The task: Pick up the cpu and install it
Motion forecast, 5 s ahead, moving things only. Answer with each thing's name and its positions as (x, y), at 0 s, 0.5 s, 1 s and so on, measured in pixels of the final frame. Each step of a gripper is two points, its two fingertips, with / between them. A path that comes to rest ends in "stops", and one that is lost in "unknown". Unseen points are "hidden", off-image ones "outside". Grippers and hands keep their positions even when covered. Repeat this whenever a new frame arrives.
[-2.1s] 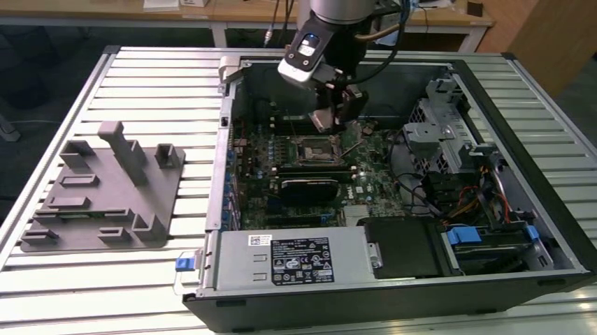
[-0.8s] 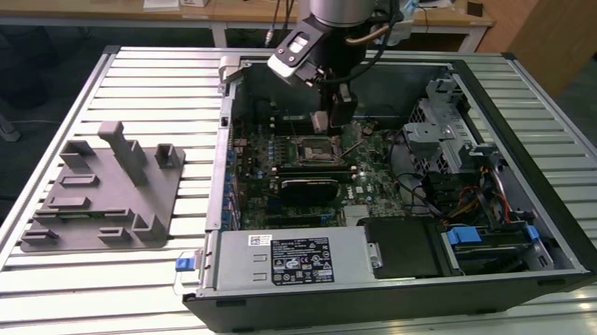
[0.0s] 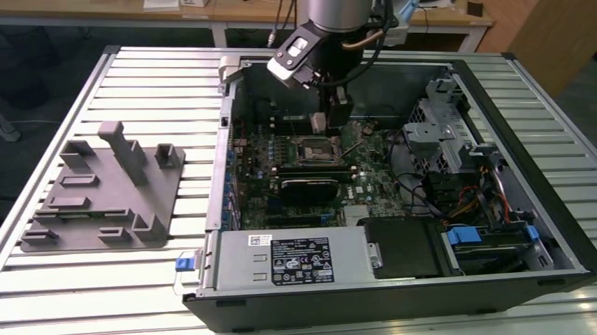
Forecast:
square silver CPU: (326, 122) (325, 125) (324, 127) (323, 130) (323, 133) (322, 136) (321, 138) (321, 140) stops
gripper: (330, 135)/(325, 116) (329, 136)/(324, 118) (328, 139)/(323, 121) (327, 143)/(323, 125) (327, 146)/(322, 128) (326, 149)/(321, 131) (324, 150)/(320, 133) (324, 151)/(320, 134) stops

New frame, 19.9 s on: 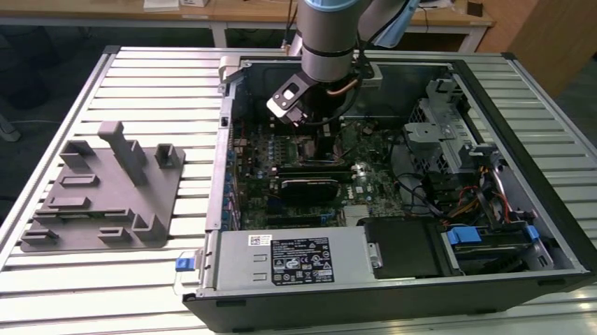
gripper: (319, 158)/(316, 139) (319, 156)/(317, 142) (318, 152)/(317, 146) (318, 149)/(318, 149) (318, 149)/(318, 149) (318, 149)/(317, 149) (317, 149)/(317, 149) (318, 149)/(318, 148) (318, 146)/(318, 146) (318, 143)/(318, 143) (319, 139)/(319, 139)

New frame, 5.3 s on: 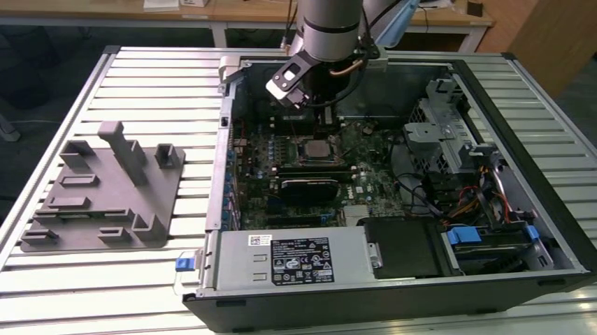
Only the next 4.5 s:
gripper: (319, 137)/(319, 137) (320, 135)/(320, 135) (320, 135)/(320, 134) (320, 134)/(320, 133) (320, 132)/(320, 132) (320, 132)/(320, 132) (320, 131)/(320, 130) (321, 127)/(321, 127) (321, 123)/(321, 123) (322, 122)/(322, 121)

